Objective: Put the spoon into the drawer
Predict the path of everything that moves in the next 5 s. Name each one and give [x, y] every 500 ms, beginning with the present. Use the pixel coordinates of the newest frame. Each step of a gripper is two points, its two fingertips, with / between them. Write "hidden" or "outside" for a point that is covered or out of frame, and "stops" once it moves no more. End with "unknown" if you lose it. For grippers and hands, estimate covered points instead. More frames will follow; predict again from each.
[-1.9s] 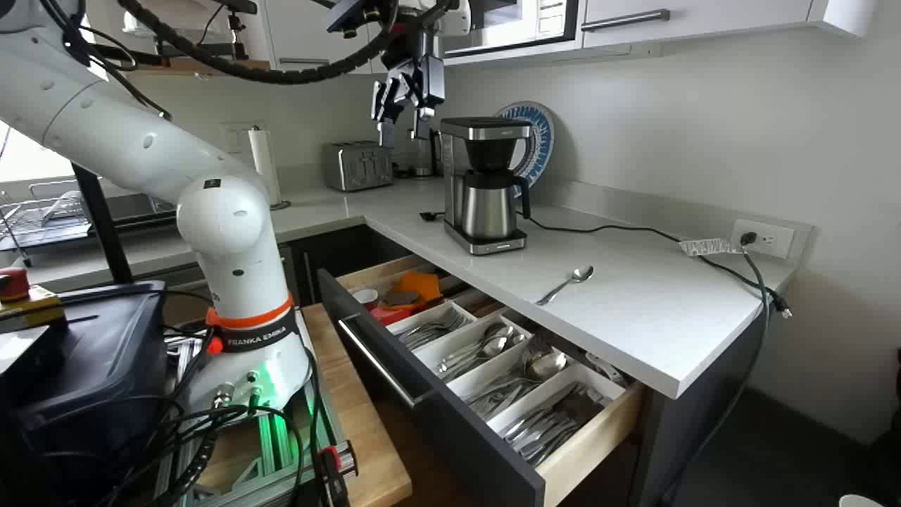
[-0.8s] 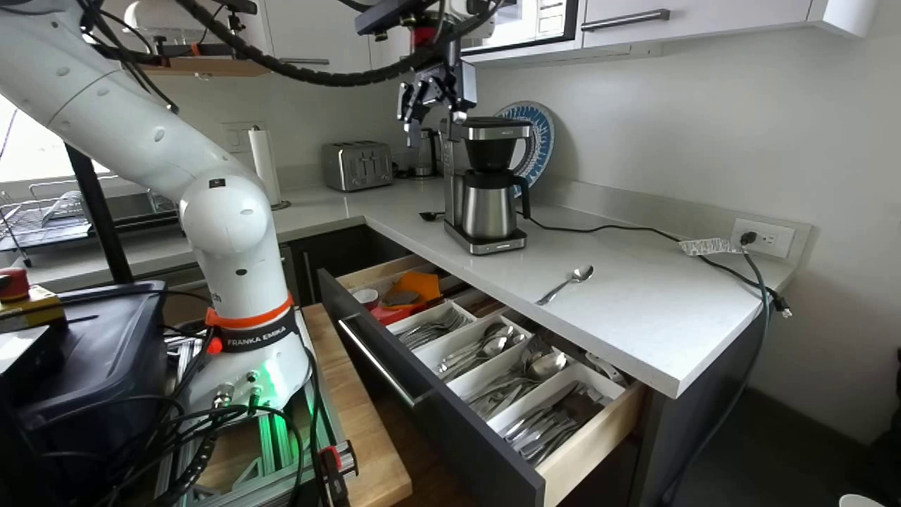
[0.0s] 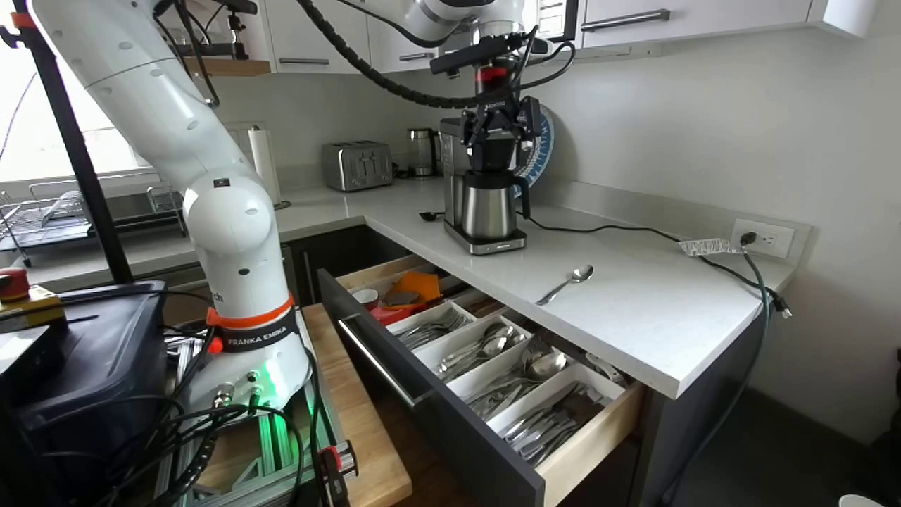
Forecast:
silver spoon: [569, 283] [569, 283] [569, 283] [569, 283] [569, 283] [569, 283] [567, 282] [565, 281] [563, 275] [559, 265] [555, 258]
gripper: [522, 166]/[480, 170] [538, 180]/[499, 181] [559, 218]/[526, 210] [554, 231]/[521, 220] [572, 261]/[543, 250] [577, 279]/[549, 267] [574, 287]/[559, 280] [567, 284]/[564, 283] [565, 283]/[563, 282] [564, 270]/[561, 268] [557, 262]/[554, 261]

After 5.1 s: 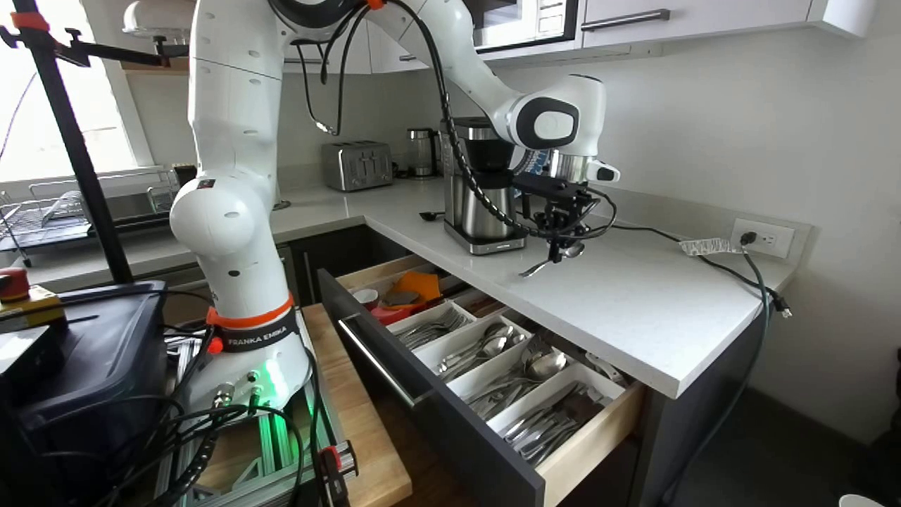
silver spoon: [555, 258] [552, 260] [518, 270] [489, 288] [468, 302] [464, 316] [466, 328] [469, 334] [472, 342] [473, 347] [476, 349]
gripper: [557, 262]/[554, 261] [555, 263]/[552, 262] [521, 274]/[518, 273] [489, 291]/[487, 289] [469, 304]/[467, 302] [466, 320]/[464, 318] [467, 332]/[465, 330] [472, 336]/[470, 334] [472, 345]/[470, 343] [473, 355]/[471, 353] [482, 361]/[471, 348]

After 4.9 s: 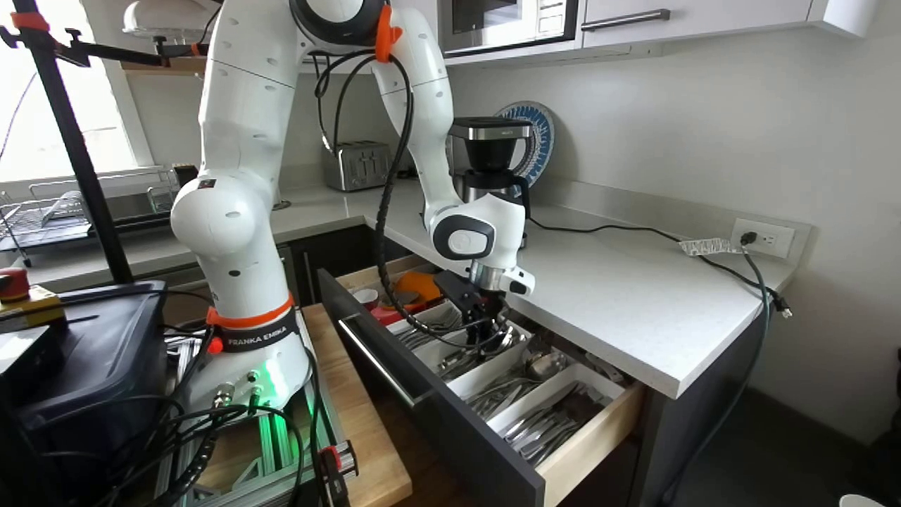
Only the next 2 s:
gripper: [480, 361]/[470, 350] [493, 352]/[472, 329] [502, 323]/[477, 302] [498, 272]/[472, 254] [499, 233]/[472, 220]

